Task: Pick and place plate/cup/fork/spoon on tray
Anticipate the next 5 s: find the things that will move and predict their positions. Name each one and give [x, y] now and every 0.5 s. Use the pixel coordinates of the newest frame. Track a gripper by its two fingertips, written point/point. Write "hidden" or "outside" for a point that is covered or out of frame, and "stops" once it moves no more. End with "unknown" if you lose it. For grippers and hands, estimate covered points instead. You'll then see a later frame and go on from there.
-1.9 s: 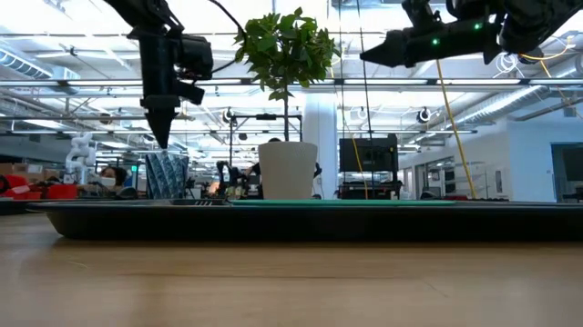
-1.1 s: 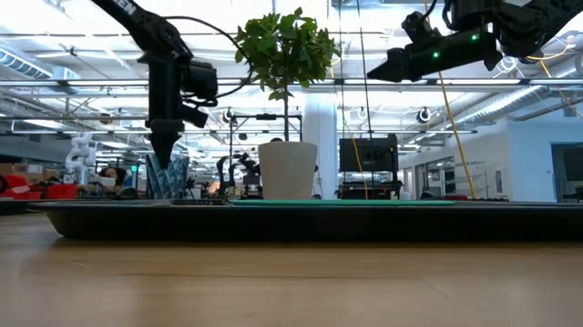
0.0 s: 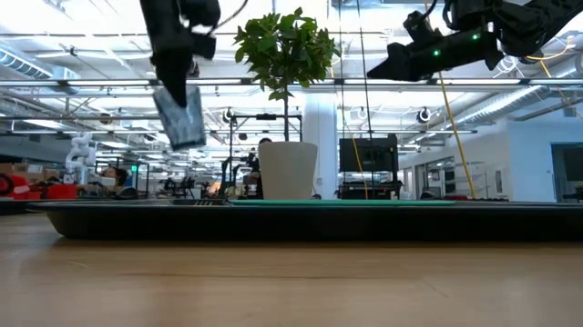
blue patterned cup: [180, 117] [240, 91] [297, 75] [345, 99] [394, 124] [389, 127] [389, 143] [390, 157] [389, 160] [387, 164] [388, 169]
robot's left gripper: [185, 109]/[185, 109] [232, 66]/[232, 66] [298, 65]/[298, 64] [349, 94]/[349, 94] [387, 111]/[387, 111] [383, 119]/[383, 120] [387, 133]/[387, 133] [387, 144]/[387, 144] [385, 151]/[385, 151] [382, 152]/[382, 153] [387, 147]/[386, 150]
robot's right gripper: [370, 76]/[377, 77] [365, 67]/[369, 76] [393, 100]/[398, 108] [413, 105]/[420, 112] [430, 97]/[440, 100] [432, 82]/[442, 86] [430, 78]/[440, 82] [425, 79]/[434, 85] [426, 86]/[435, 92] [427, 88]/[436, 94] [425, 83]/[433, 89]

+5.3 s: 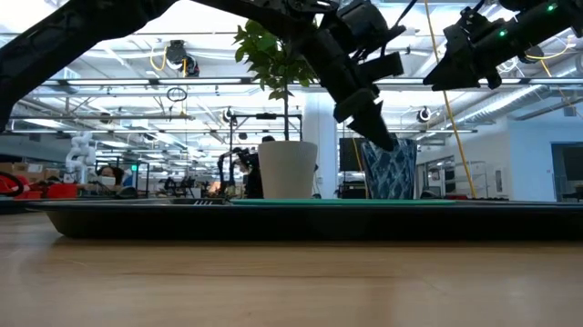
robot's left gripper: [392, 144]/[392, 147] [403, 132]/[403, 135] [390, 123]/[391, 127] [312, 100]/[311, 100] [231, 152]/[226, 153] [203, 156]/[203, 155] [218, 137]/[221, 137] [229, 147]/[237, 142] [214, 147]/[225, 140] [197, 157]/[210, 154] [192, 175]/[207, 172]
robot's right gripper: [425, 83]/[433, 89] [425, 83]/[433, 88] [425, 83]/[433, 88] [426, 84]/[433, 90] [428, 90]/[436, 94] [420, 79]/[427, 84] [391, 66]/[396, 71] [372, 36]/[376, 43] [374, 40]/[380, 48] [375, 49]/[381, 58] [375, 44]/[381, 54]

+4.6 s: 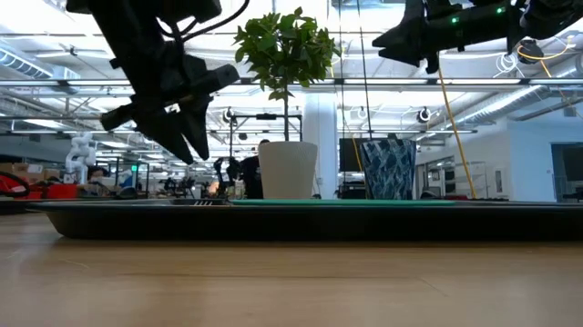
robot's left gripper: [194, 163]/[208, 159] [190, 184]/[205, 183] [177, 192]/[192, 194] [182, 204]/[198, 205] [174, 214]/[189, 217] [164, 213]/[179, 216] [157, 211]/[172, 215] [155, 213]/[168, 218] stops

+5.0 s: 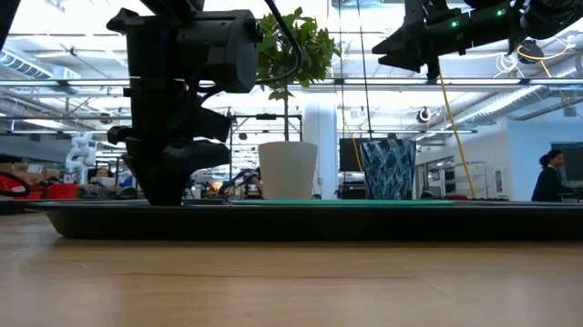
silver fork: hidden hidden hidden [164, 203] [164, 203] [163, 203] [160, 202] [161, 199] [193, 205] [198, 205] [198, 205]
robot's left gripper: [158, 214]/[167, 220] [160, 214]/[168, 221] [160, 194]/[167, 199] [152, 197]/[161, 201] [140, 201]/[153, 201] [99, 200]/[111, 203] [126, 203]/[140, 202] [100, 211]/[113, 212] [94, 212]/[108, 214] [111, 210]/[128, 211] [148, 191]/[164, 191]

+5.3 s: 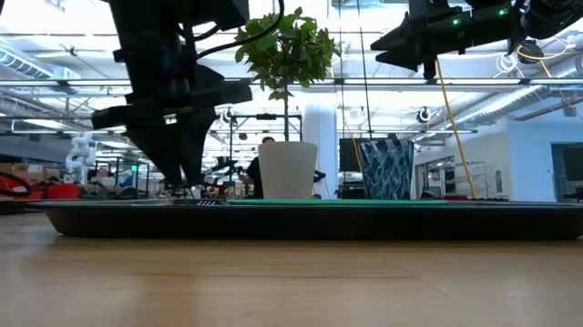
robot's left gripper: [181, 186]/[196, 185] [203, 170]/[218, 169] [205, 171]/[221, 169] [212, 156]/[227, 154] [220, 116]/[234, 115] [208, 135]/[222, 134] [183, 171]/[198, 173] [175, 185]/[198, 188] [159, 205]/[192, 208] [169, 211]/[183, 212] [169, 213]/[179, 214]
robot's right gripper: [374, 48]/[378, 58] [375, 43]/[381, 52] [381, 38]/[387, 44] [380, 27]/[385, 33] [374, 48]/[376, 55] [375, 59]/[378, 67] stops

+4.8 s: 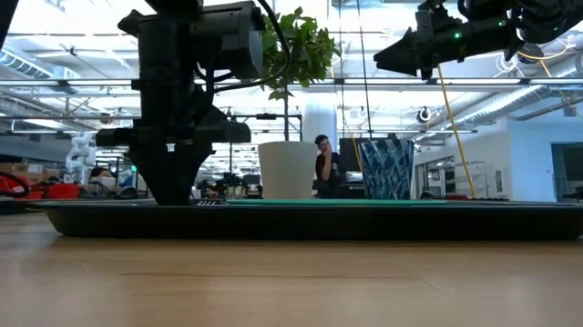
silver fork: [198, 205] [195, 205] [197, 205] [182, 205] [177, 203] stops
robot's left gripper: [169, 212]/[180, 213] [154, 227]/[165, 228] [156, 222]/[160, 223] [151, 217]/[155, 217] [155, 213]/[160, 213] [156, 212]/[162, 213] [153, 212]/[166, 213] [149, 210]/[169, 211] [209, 180]/[228, 173] [219, 173]/[237, 163] [278, 140]/[293, 124]

